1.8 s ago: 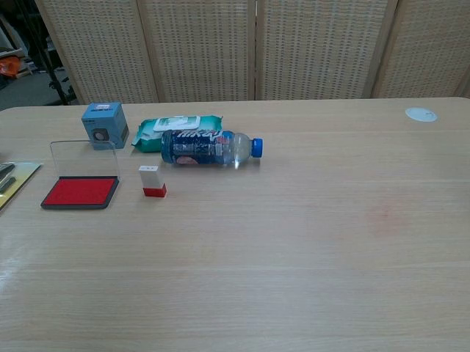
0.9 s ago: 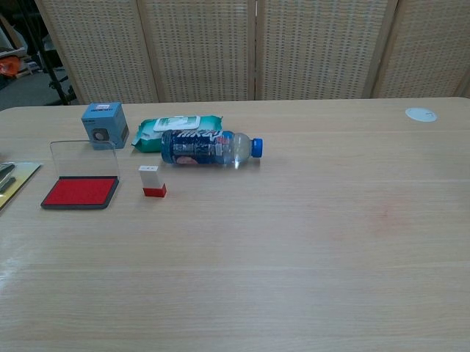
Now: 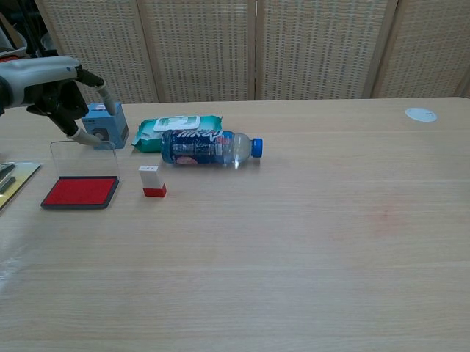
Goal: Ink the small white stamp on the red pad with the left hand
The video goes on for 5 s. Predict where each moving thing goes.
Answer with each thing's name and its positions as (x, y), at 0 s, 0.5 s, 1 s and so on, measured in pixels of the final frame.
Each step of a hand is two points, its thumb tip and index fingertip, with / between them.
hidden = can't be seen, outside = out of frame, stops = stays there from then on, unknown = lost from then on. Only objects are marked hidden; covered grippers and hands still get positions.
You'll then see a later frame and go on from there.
small white stamp with red base: (153, 181) (153, 181) (153, 181) (153, 181) (151, 181) (137, 163) (102, 158) (62, 168) (62, 175) (65, 180) (67, 181)
left robot hand: (101, 142)/(113, 114) (128, 153)/(137, 134) (142, 172)/(150, 155) (151, 177)/(156, 164) (149, 177)/(152, 166) (133, 159)/(136, 148) (96, 153)/(99, 142) (55, 163)/(57, 153) (57, 169)/(58, 160) (61, 174)/(63, 165) (63, 176)/(64, 167)

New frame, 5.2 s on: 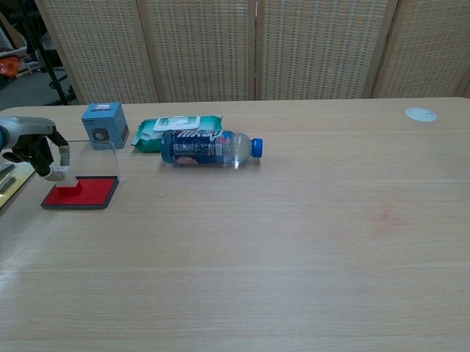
small white stamp with red base: (67, 181) (68, 181) (70, 166) (108, 174) (125, 181) (127, 186) (125, 189) (124, 190) (126, 192) (125, 195) (125, 197)
left robot hand: (63, 177)/(65, 167) (65, 178)/(65, 168) (64, 163)/(66, 153) (103, 170)/(105, 160) (121, 177)/(122, 167) (122, 180)/(125, 170) (123, 181)/(128, 171) (123, 182)/(128, 172) (123, 186)/(128, 175) (120, 188)/(124, 176) (100, 174)/(110, 149)

